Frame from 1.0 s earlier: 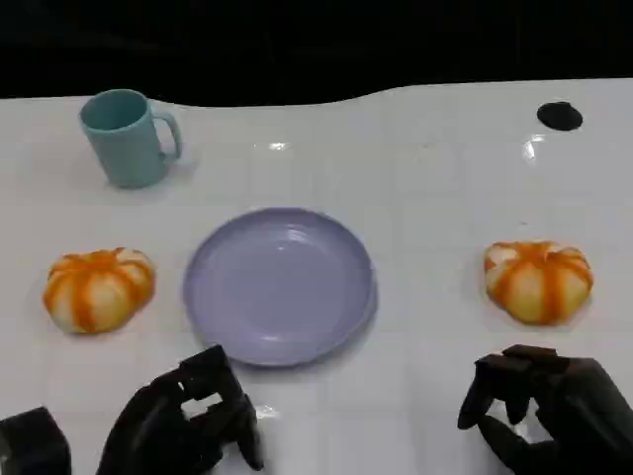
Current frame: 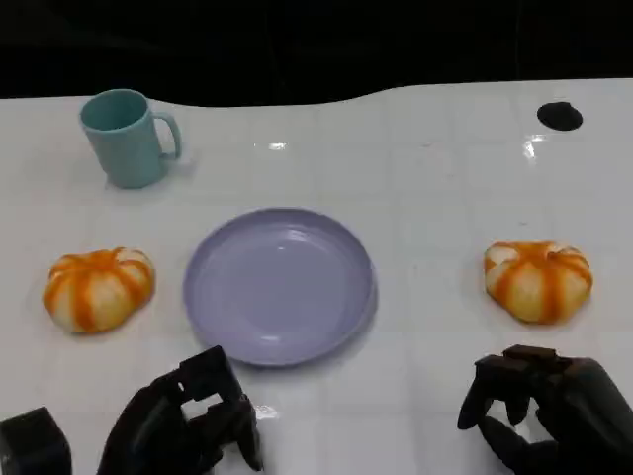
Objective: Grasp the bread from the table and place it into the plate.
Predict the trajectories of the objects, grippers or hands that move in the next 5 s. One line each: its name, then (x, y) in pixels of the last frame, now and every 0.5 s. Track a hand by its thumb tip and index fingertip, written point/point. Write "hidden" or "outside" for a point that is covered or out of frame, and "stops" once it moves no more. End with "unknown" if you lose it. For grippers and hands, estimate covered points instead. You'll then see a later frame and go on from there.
round orange-striped bread: (538, 282) (538, 282) (538, 282) (538, 282) (538, 282) (538, 282) (538, 282) (542, 275) (542, 276) (502, 251) (427, 233)
right robot hand: (480, 419)/(462, 427) (474, 408)/(446, 394) (494, 388)/(456, 332) (517, 363)/(476, 277) (532, 350)/(495, 255) (541, 338)/(506, 242) (525, 336)/(493, 244) (524, 321)/(500, 245) (516, 316)/(499, 262) (474, 293)/(464, 245) (407, 278)/(394, 229)

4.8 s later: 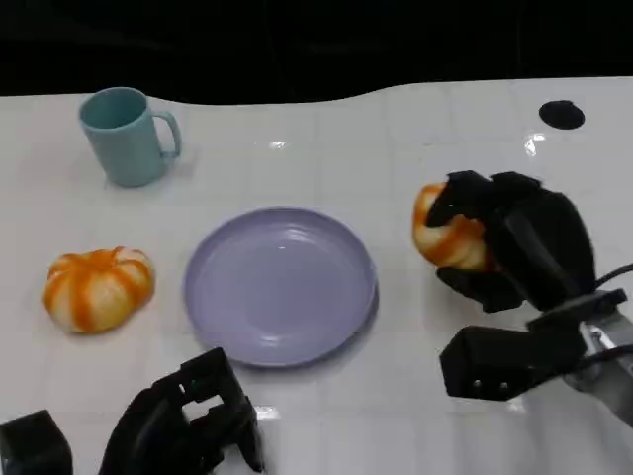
round orange-striped bread: (462, 229) (375, 239) (332, 265) (290, 290) (263, 299) (257, 299) stops
right robot hand: (438, 273)/(428, 223) (360, 286)/(343, 237) (325, 299)/(302, 236) (289, 312)/(260, 235) (277, 314)/(249, 219) (318, 316)/(295, 238) (385, 324)/(363, 286) (452, 332)/(432, 334) (492, 401)/(481, 409) (503, 409)/(494, 418) (491, 419)/(480, 425)

